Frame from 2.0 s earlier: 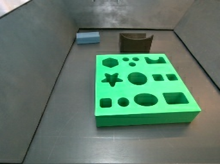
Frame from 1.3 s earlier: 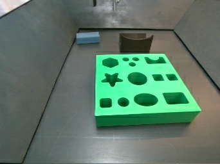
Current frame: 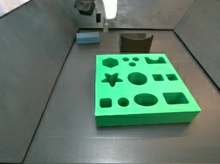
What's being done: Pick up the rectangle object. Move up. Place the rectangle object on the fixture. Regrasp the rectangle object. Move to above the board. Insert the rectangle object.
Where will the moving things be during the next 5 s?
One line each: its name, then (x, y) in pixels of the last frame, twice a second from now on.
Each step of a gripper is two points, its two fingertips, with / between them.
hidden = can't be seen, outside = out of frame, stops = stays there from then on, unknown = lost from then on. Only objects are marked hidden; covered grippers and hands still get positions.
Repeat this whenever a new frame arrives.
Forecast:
blue rectangular block: (88, 38) (88, 38) (88, 38) (88, 38) (88, 38) (88, 37) (88, 37) (88, 36) (88, 30) (87, 22) (86, 11)
gripper: (106, 31)/(100, 23) (105, 34)/(100, 26) (102, 40)/(99, 31) (99, 43)/(97, 34) (96, 44)/(95, 35) (96, 42)/(95, 37) (96, 41)/(96, 37) (96, 41)/(96, 37) (96, 33)/(96, 29) (96, 26)/(95, 22) (96, 15)/(95, 12)

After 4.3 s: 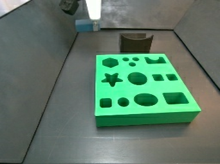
blue rectangular block: (88, 26) (87, 16) (85, 3) (89, 2) (97, 10) (112, 6) (126, 3) (137, 0) (139, 0) (138, 9) (137, 24)
gripper: (96, 29)/(96, 25) (96, 19)/(95, 16) (95, 7)/(94, 4) (100, 6)/(97, 3) (113, 13)/(106, 10) (125, 17)/(116, 15) (137, 6)/(126, 6) (141, 2)/(131, 2) (143, 2)/(133, 2) (140, 16)/(131, 16) (139, 33)/(130, 32)

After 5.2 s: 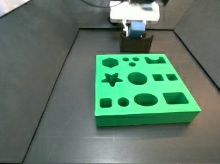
blue rectangular block: (137, 30) (137, 32) (137, 34) stops
gripper: (139, 38)/(130, 38) (143, 42)/(127, 42) (147, 32)/(127, 32) (150, 18)/(129, 18) (156, 4)/(132, 2) (158, 2)/outside (156, 1)/outside outside outside outside (149, 9)/(127, 8)

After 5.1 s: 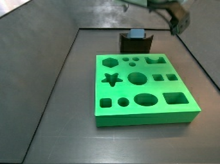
blue rectangular block: (136, 35) (136, 35) (136, 35) (137, 32) (139, 21) (141, 9) (137, 5) (132, 1) (117, 1) (109, 3) (116, 5)
gripper: (148, 13)/(126, 12) (146, 28)/(125, 28) (145, 34)/(126, 35) (142, 34)/(130, 34) (145, 20)/(136, 21) outside outside outside outside outside outside

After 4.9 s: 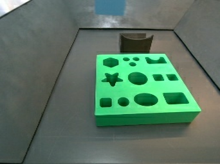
blue rectangular block: (110, 4) (138, 8) (161, 18) (176, 21) (187, 30) (191, 49) (194, 65) (197, 70) (196, 74) (195, 76) (192, 78)
gripper: outside outside outside outside (195, 13)/(174, 13) (201, 36)/(181, 37) (204, 56)/(185, 57) (205, 61)/(188, 62) (205, 64)/(188, 66) (203, 66)/(186, 67) (201, 68)/(183, 69)

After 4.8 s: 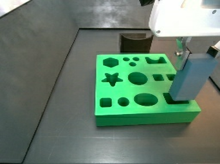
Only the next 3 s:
blue rectangular block: (193, 77) (191, 79) (190, 79) (188, 80) (186, 80) (186, 83) (182, 88)
gripper: (202, 67)/(185, 68) (199, 70)/(182, 70) (199, 70)/(181, 70) (199, 70)/(181, 70) (194, 71)/(176, 70) (196, 71)/(179, 72) (188, 80)/(172, 81)

